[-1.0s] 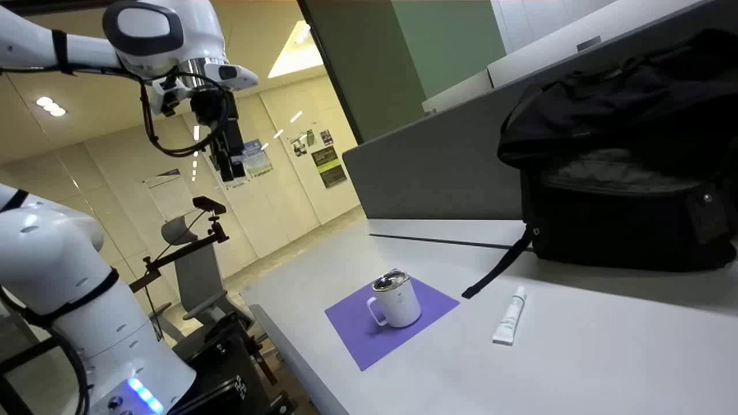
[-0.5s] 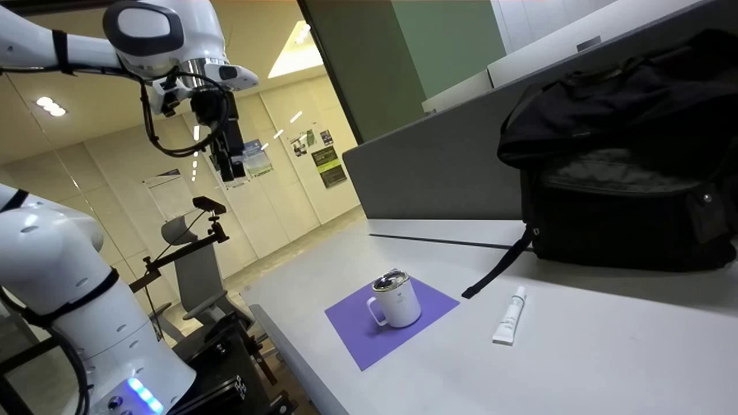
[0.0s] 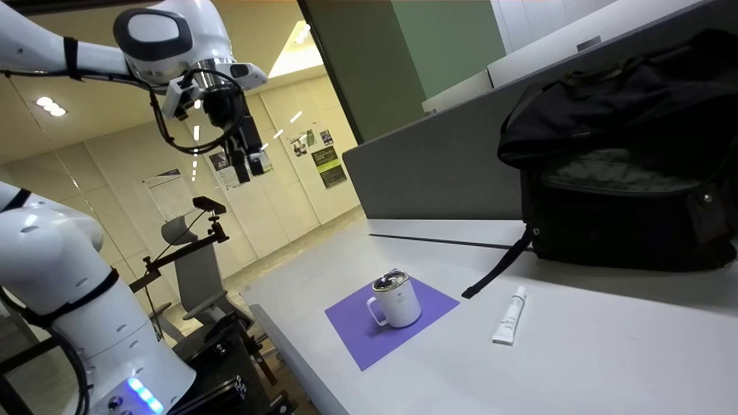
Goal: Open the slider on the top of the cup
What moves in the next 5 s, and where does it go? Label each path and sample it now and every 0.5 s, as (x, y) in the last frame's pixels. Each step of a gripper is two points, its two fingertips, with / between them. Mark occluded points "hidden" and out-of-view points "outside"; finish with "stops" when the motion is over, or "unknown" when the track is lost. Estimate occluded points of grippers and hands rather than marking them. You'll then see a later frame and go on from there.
gripper: (260, 174)/(247, 181) (329, 189)/(320, 196) (350, 220)/(350, 220) (351, 218)/(351, 218) (352, 218)/(351, 218) (362, 230)/(362, 230) (371, 254)/(370, 254) (380, 270)/(380, 270) (386, 280)/(386, 280) (390, 279)/(390, 279) (393, 275)/(393, 275)

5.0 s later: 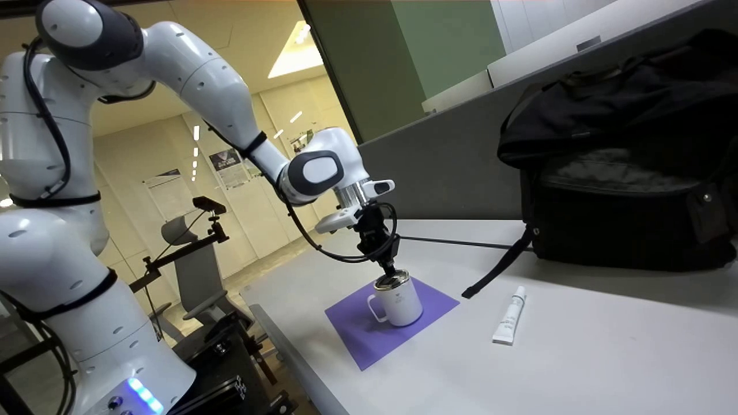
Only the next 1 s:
gripper: (393, 275)/(393, 275) (378, 227)/(375, 227) (376, 203)/(358, 204)

